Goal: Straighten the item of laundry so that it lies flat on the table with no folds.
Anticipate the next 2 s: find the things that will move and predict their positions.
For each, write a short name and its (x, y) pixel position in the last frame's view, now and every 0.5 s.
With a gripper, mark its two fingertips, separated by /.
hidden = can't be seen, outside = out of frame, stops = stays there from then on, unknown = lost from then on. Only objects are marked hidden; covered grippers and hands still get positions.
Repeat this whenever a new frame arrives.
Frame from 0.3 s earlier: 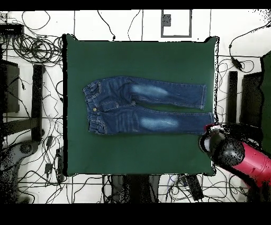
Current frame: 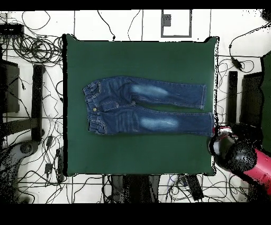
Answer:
gripper: (219, 129)/(220, 138) (230, 132)/(232, 141) (220, 123)/(225, 131) (206, 113)/(212, 120) (193, 107)/(200, 112)

